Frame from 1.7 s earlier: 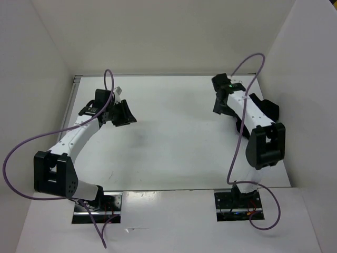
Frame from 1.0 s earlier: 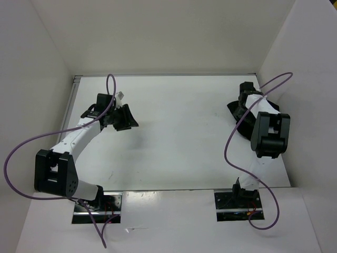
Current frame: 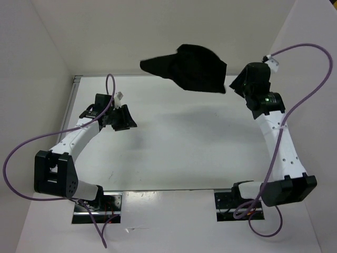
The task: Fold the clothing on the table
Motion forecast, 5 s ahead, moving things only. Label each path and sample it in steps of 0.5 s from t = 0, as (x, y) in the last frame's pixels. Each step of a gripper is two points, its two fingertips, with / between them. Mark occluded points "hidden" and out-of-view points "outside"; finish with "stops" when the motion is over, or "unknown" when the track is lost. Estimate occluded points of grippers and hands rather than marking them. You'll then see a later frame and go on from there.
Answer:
black garment: (190, 69) (189, 96) (189, 124) (189, 131) (184, 130) (175, 118) (182, 131) (187, 139) stops
robot's left gripper: (130, 127)/(136, 125) (131, 128)/(137, 126) (133, 125)/(139, 123) (133, 127)/(139, 125) (132, 128)/(138, 126) (132, 128)/(138, 126) (131, 128)/(137, 126) (145, 115)/(150, 114) (164, 114)/(167, 114) (173, 123)/(173, 123) (174, 124)/(174, 124)
robot's right gripper: (233, 83)/(240, 88) (228, 111)/(236, 116) (213, 121)/(220, 124) (217, 132)/(223, 134) (216, 135)/(216, 135) (186, 91)/(186, 91) (217, 119)/(223, 121) (216, 114)/(223, 116) (212, 116)/(219, 118) (215, 121)/(221, 123) (217, 121)/(223, 124)

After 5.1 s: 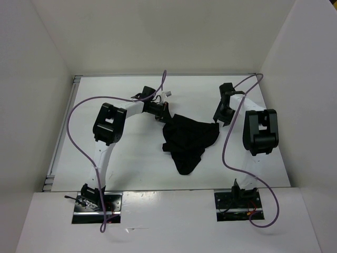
black garment: (189, 141) (188, 141) (188, 141) (188, 140) (189, 103) (190, 74) (189, 90) (190, 80) (202, 122) (218, 131) (226, 135)
robot's left gripper: (174, 124)/(174, 124) (174, 125)/(174, 125) (170, 125)/(170, 125) (169, 125)/(169, 125) (166, 114)/(166, 114) (159, 48)/(159, 48) (164, 67)/(164, 67) (162, 65)/(162, 65) (146, 83)/(147, 83) (152, 107)/(153, 106) (170, 107)/(173, 107)
robot's right gripper: (217, 123)/(223, 125) (221, 118)/(227, 121) (215, 130)/(219, 132) (215, 129)/(215, 129) (216, 110)/(216, 110) (222, 58)/(222, 58) (226, 75)/(226, 75) (226, 75)/(226, 75) (232, 84)/(232, 84) (216, 105)/(216, 105) (225, 97)/(225, 97)

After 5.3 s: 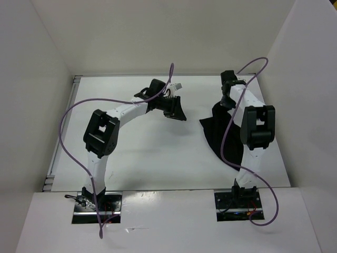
black garment: (225, 135) (224, 138) (224, 140) (224, 140) (206, 124) (187, 92) (192, 86) (189, 99) (180, 121) (180, 129) (180, 131)
robot's left gripper: (183, 119)/(186, 119) (191, 120)/(196, 119) (195, 125)/(202, 123) (204, 131)/(204, 131) (183, 105)/(183, 105) (179, 62)/(179, 62) (170, 59)/(170, 59) (153, 82)/(153, 82) (149, 91)/(149, 91) (151, 88)/(156, 86) (158, 126)/(158, 126)
robot's right gripper: (229, 110)/(229, 110) (230, 121)/(230, 121) (231, 123)/(231, 123) (231, 123)/(231, 123) (227, 114)/(227, 114) (221, 82)/(221, 82) (219, 78)/(219, 78) (224, 82)/(224, 82) (210, 102)/(210, 102) (202, 94)/(205, 94) (203, 118)/(203, 118)

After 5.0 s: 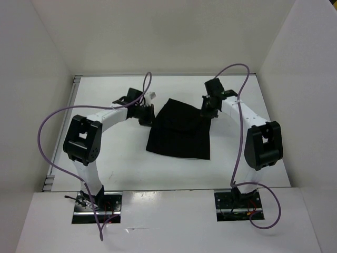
black garment: (180, 131) (180, 132) (173, 143) (174, 147) (175, 150) (175, 151) (175, 151) (175, 151) (177, 133) (180, 93) (179, 101)
robot's left gripper: (158, 126)/(158, 126) (157, 138)/(157, 138) (153, 149)/(153, 149) (154, 119)/(161, 120) (151, 108)/(158, 108) (153, 114)/(159, 114) (163, 120)/(164, 120) (164, 121)/(164, 121) (164, 121)/(164, 121) (162, 72)/(162, 72) (154, 94)/(154, 94)
robot's right gripper: (203, 118)/(203, 118) (201, 143)/(201, 143) (191, 157)/(191, 157) (191, 125)/(196, 127) (211, 116)/(220, 119) (213, 122)/(222, 126) (212, 123)/(220, 127) (209, 127)/(215, 130) (208, 131)/(208, 131) (213, 79)/(213, 79) (211, 96)/(211, 96)

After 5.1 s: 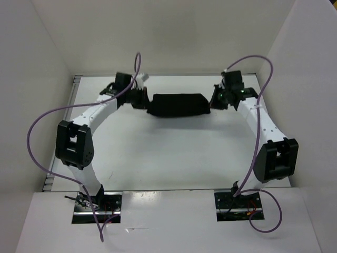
black garment: (179, 105) (178, 115) (178, 124) (178, 129) (179, 129) (180, 129) (180, 129) (180, 129) (178, 128) stops
robot's left gripper: (153, 108)/(153, 108) (150, 125)/(150, 125) (156, 112)/(156, 112) (156, 114)/(156, 114) (156, 115)/(156, 115) (154, 113)/(158, 113) (156, 103)/(157, 103) (160, 129)/(160, 129) (156, 136)/(156, 136) (155, 129)/(155, 129) (168, 120)/(168, 120)
robot's right gripper: (208, 107)/(208, 107) (207, 137)/(207, 137) (209, 130)/(209, 130) (209, 125)/(209, 125) (209, 122)/(209, 122) (209, 119)/(210, 120) (210, 109)/(214, 110) (199, 135)/(199, 135) (196, 132)/(196, 132) (195, 119)/(203, 120) (191, 110)/(197, 111)

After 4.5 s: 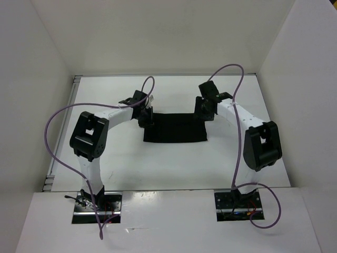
black garment: (175, 128) (175, 128) (174, 127) (170, 125) (166, 123) stops
robot's left gripper: (155, 129)/(155, 129) (168, 120)/(168, 120) (171, 137)/(171, 137) (162, 131)/(162, 131) (158, 128)/(158, 128) (158, 128)/(158, 128) (158, 128)/(158, 128) (158, 128)/(158, 128) (158, 128)/(158, 128) (165, 116)/(165, 116) (166, 115)/(166, 115)
robot's right gripper: (195, 119)/(203, 120) (191, 110)/(197, 111) (187, 109)/(193, 109) (187, 111)/(192, 110) (185, 116)/(186, 116) (185, 118)/(186, 118) (187, 117)/(189, 117) (190, 116)/(190, 116) (192, 108)/(198, 108) (198, 116)/(206, 118) (190, 125)/(198, 128)

